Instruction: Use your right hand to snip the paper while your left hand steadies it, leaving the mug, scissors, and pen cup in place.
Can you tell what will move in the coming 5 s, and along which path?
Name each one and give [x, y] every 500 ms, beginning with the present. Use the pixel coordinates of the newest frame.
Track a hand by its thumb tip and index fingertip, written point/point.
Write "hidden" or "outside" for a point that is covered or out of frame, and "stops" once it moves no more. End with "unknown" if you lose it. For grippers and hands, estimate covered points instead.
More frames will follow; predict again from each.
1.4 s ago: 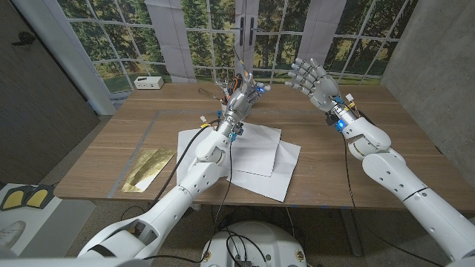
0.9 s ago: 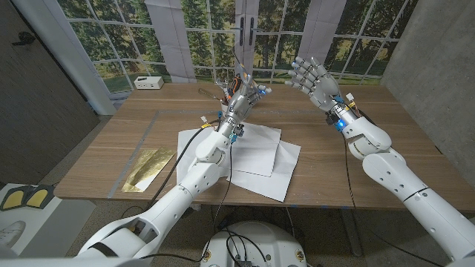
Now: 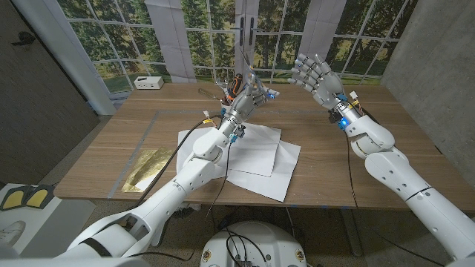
grey and orange scissors: [252, 77] [250, 77] [248, 77] [243, 78] [235, 81] [232, 87] [232, 94] [232, 97] [232, 100] stops
left robot hand: [252, 75]/[278, 93] [248, 74]/[275, 94] [245, 73]/[272, 94] [239, 74]/[267, 96] [230, 76]/[259, 100] [227, 79]/[255, 106] [226, 85]/[252, 112] [226, 88]/[251, 116] [226, 92]/[251, 120] [228, 94]/[252, 122] [229, 96]/[253, 124]
right robot hand: [316, 56]/[300, 56] [318, 56]/[302, 57] [320, 57]/[305, 58] [321, 59]/[306, 60] [320, 61]/[306, 62] [315, 64]/[302, 64] [303, 72]/[295, 72] [297, 83]/[294, 80] [292, 94]/[292, 89] [293, 100]/[293, 93] [291, 105]/[292, 96]

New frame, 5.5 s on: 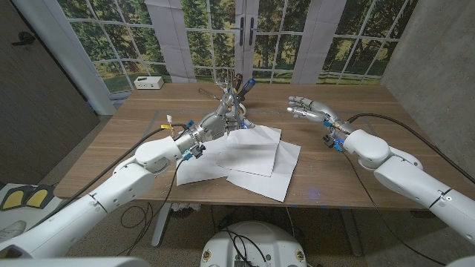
right robot hand: [288, 109]/[289, 98] [284, 114]/[287, 100] [280, 118]/[285, 102] [277, 122]/[285, 102] [275, 123]/[282, 102] [273, 125]/[280, 102] [269, 127]/[278, 104] [265, 131]/[275, 106] [263, 136]/[272, 110] [264, 139]/[271, 112] [268, 139]/[272, 112]

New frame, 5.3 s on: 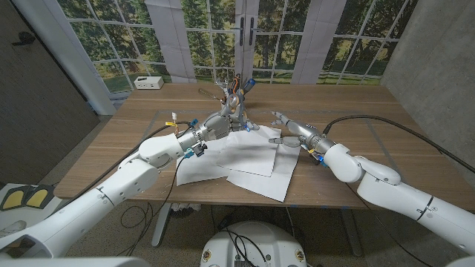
right robot hand: [269, 140]/[272, 113] [271, 143]/[271, 113] [272, 145]/[270, 115] [274, 148]/[270, 118] [276, 150]/[271, 119] [275, 153]/[269, 122] [275, 152]/[269, 124] [278, 149]/[271, 123] [280, 148]/[272, 124] [282, 149]/[271, 125] [280, 153]/[271, 126]

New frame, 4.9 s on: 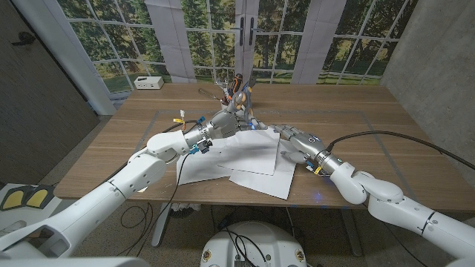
white paper sheet: [250, 148] [250, 148] [249, 148] [249, 148] [249, 148] [247, 149] [248, 152] [252, 145] [258, 137] [266, 130] [275, 123]
white paper sheet with slit: [204, 154] [204, 154] [203, 154] [203, 154] [203, 154] [201, 155] [201, 166] stops
right robot hand: [281, 153]/[271, 126] [277, 152]/[272, 125] [274, 154]/[268, 127] [272, 156]/[267, 133] [272, 157]/[265, 139] [270, 158]/[263, 148] [273, 157]/[263, 150] [278, 150]/[267, 143] [284, 142]/[274, 135] [290, 136]/[281, 128] [298, 128]/[291, 121]

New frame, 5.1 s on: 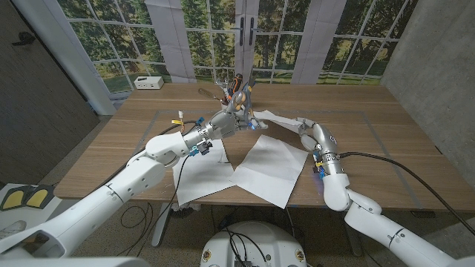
grey and orange scissors: [246, 101] [248, 99] [250, 97] [252, 96] [254, 97] [255, 98] [258, 99] [261, 99] stops
white paper sheet: [277, 122] [283, 116] [287, 112] [289, 106] [291, 101] [293, 94] [293, 91] [290, 90] stops
left robot hand: [242, 96]/[266, 127] [244, 94]/[267, 126] [246, 92]/[268, 125] [248, 91]/[269, 126] [250, 92]/[271, 127] [251, 92]/[273, 129] [253, 92]/[275, 130] [255, 93]/[276, 132] [256, 95]/[277, 133] stops
right robot hand: [299, 127]/[293, 119] [305, 120]/[299, 112] [308, 114]/[303, 104] [310, 108]/[305, 98] [311, 102]/[305, 92] [313, 96]/[307, 86] stops

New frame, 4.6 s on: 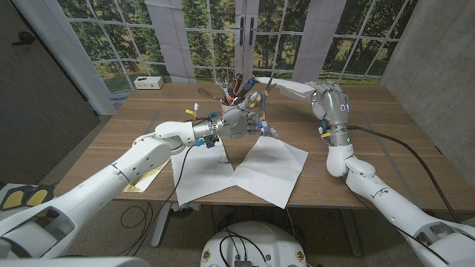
white paper sheet: [286, 88] [287, 88] [289, 88] [289, 88] [288, 88] [284, 88] [280, 88] [278, 87] stops

